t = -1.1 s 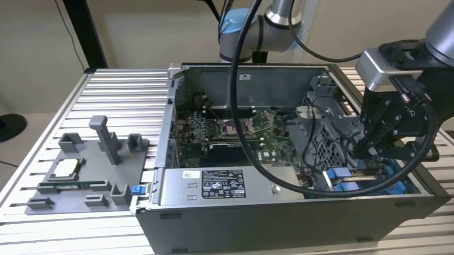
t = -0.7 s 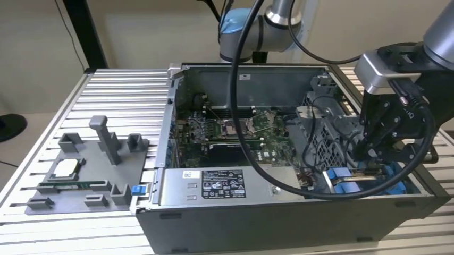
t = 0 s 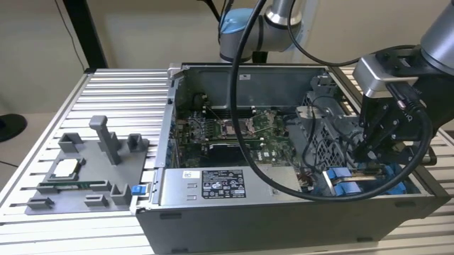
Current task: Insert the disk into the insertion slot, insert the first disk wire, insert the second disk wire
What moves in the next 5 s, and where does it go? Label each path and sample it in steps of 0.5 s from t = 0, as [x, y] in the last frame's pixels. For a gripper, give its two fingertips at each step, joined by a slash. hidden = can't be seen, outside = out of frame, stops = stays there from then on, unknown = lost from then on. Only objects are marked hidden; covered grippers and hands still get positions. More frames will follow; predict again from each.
gripper: [362, 156]/[362, 156] [362, 156]/[362, 156] [362, 157]/[362, 157] [363, 158]/[363, 158] [365, 160]/[365, 160] [366, 161]/[366, 161] stops

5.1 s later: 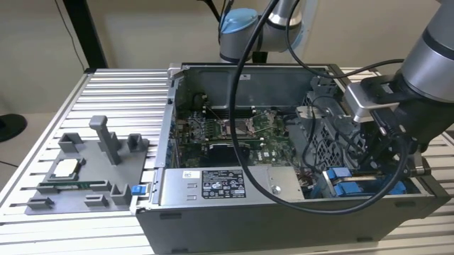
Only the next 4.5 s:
gripper: [367, 164]/[367, 164] [367, 164]/[367, 164] [367, 163]/[367, 163] [366, 163]/[366, 163] [365, 164]/[365, 164] [365, 166]/[365, 166] [357, 141]/[380, 186] [359, 137]/[384, 181] [363, 131]/[389, 176] [366, 125]/[393, 170]

